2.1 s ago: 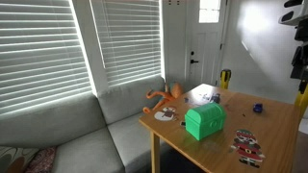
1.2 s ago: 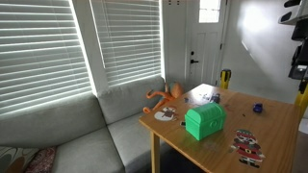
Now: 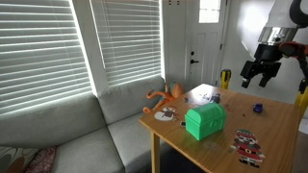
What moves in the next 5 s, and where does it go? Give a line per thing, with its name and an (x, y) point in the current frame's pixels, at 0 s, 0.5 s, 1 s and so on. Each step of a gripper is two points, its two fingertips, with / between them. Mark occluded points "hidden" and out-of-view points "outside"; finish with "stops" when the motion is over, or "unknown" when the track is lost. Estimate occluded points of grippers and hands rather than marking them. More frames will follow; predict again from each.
gripper: (261, 86)/(245, 87) (263, 90)/(244, 92) (263, 92)/(244, 94) (263, 92)/(244, 94) (264, 94)/(243, 94) (263, 97)/(240, 95) (266, 105)/(242, 103) (268, 109)/(244, 106) (269, 110)/(246, 108) (269, 110)/(248, 108) (260, 110)/(251, 109)

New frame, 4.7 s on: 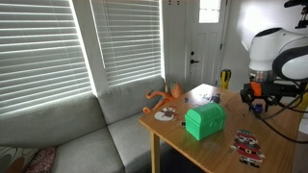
blue toy car: (258, 108) (257, 108) (257, 110) (264, 108) (267, 108) (268, 112) (273, 113) (278, 115) (279, 116) (279, 114) (275, 111)
gripper: (265, 110)/(250, 109) (261, 111)/(251, 109) (261, 113)/(252, 111) (267, 111)/(257, 108) (274, 112)/(263, 109) (274, 114)/(263, 111) (282, 113)/(270, 110) (288, 116)/(275, 113) (290, 117)/(278, 114) (288, 114)/(276, 111) (284, 111)/(273, 108)

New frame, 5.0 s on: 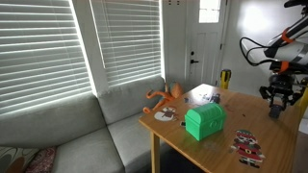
blue toy car: (275, 111) (261, 106) (255, 107) (255, 107) (255, 107) (255, 107) (255, 107) (255, 107) (270, 109) (275, 110) (276, 111)
gripper: (284, 111)/(273, 108) (267, 106)/(257, 104) (260, 110)/(251, 109) (262, 109)/(250, 109) (265, 109)/(247, 108) (266, 109)/(243, 108) (265, 110)/(243, 108) (258, 111)/(247, 109) (260, 109)/(259, 109) (269, 103)/(262, 102) (276, 99)/(259, 98)

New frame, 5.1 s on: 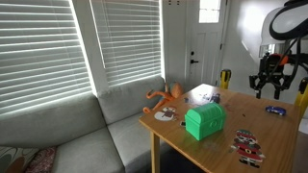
gripper: (276, 99)/(259, 98) (281, 96)/(261, 98) (279, 97)/(264, 102) (271, 101)/(260, 106) (269, 104)/(259, 108) (267, 107)/(263, 109) (267, 109)/(267, 109) (268, 102)/(261, 104) (268, 97)/(261, 104) (269, 102)/(268, 111) (270, 106)/(271, 112)

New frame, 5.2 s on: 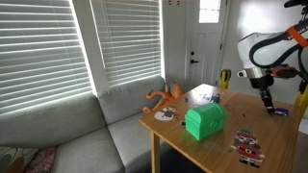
blue toy car: (278, 111) (276, 109) (268, 99) (255, 93) (248, 91) (245, 91) (241, 96) (240, 100) (246, 104) (247, 106) (248, 107)
gripper: (270, 107)/(271, 112) (268, 105)/(268, 108) (266, 96)/(262, 99) (251, 87)/(246, 89) (249, 88)/(244, 89) (239, 84)/(234, 86) (235, 85)/(229, 87) (239, 94)/(233, 95) (248, 101)/(241, 101) (251, 103)/(243, 102) (255, 104)/(242, 101)

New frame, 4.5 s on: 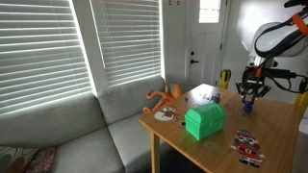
gripper: (251, 104)/(243, 102) (256, 103)/(242, 101) (259, 104)/(238, 101) (263, 102)/(242, 97) (262, 101)/(242, 94) (265, 100)/(244, 94) (269, 99)/(248, 93) (266, 102)/(245, 98) (261, 104)/(241, 100) (256, 105)/(241, 102) (256, 105)/(239, 102)

